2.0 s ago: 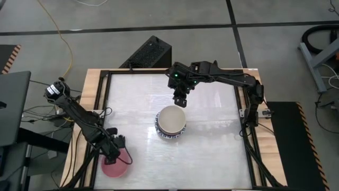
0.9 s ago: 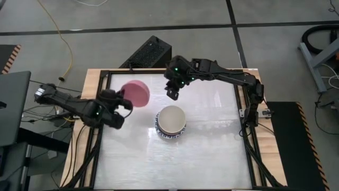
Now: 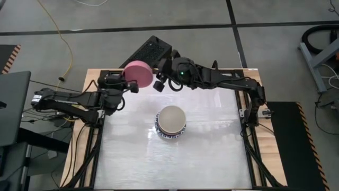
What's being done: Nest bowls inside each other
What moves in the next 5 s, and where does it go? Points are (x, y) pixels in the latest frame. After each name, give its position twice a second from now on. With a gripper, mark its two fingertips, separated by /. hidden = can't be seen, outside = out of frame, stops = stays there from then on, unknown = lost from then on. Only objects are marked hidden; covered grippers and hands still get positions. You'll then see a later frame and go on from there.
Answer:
pink bowl: (138, 74) (145, 76) (151, 78) (160, 85) (170, 95) (172, 104) (172, 112) (172, 115) (172, 117) stops
robot's left gripper: (125, 71)/(125, 71) (134, 71)/(134, 71) (137, 70)/(137, 70) (145, 74)/(150, 78) (135, 70)/(143, 79) (127, 75)/(133, 83) (128, 77)/(134, 85) (127, 77)/(134, 84) (128, 77)/(134, 84) (128, 78)/(134, 85) (132, 84)/(136, 92)
robot's right gripper: (152, 68)/(155, 62) (151, 71)/(155, 66) (158, 72)/(160, 68) (166, 78)/(166, 78) (175, 83)/(175, 83) (173, 95)/(173, 95) (174, 103)/(174, 103) (174, 104)/(174, 103) (175, 107)/(175, 106) (173, 108)/(174, 105) (173, 104)/(173, 100)

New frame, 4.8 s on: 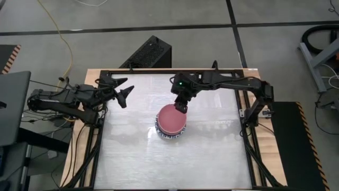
robot's left gripper: (128, 78)/(134, 85) (131, 90)/(130, 99) (125, 82)/(125, 87) (112, 84)/(108, 93) (113, 92)/(109, 102) (118, 100)/(113, 109) (119, 104)/(114, 113) (122, 107)/(118, 116) (131, 114)/(128, 122) (132, 115)/(129, 123) (133, 112)/(132, 119)
robot's right gripper: (174, 106)/(175, 102) (180, 100)/(179, 95) (206, 92)/(204, 86) (225, 86)/(223, 81) (227, 94)/(225, 89) (233, 94)/(231, 90) (228, 98)/(226, 94) (218, 106)/(217, 102) (216, 111)/(215, 107) (212, 110)/(212, 106) (211, 110)/(212, 105)

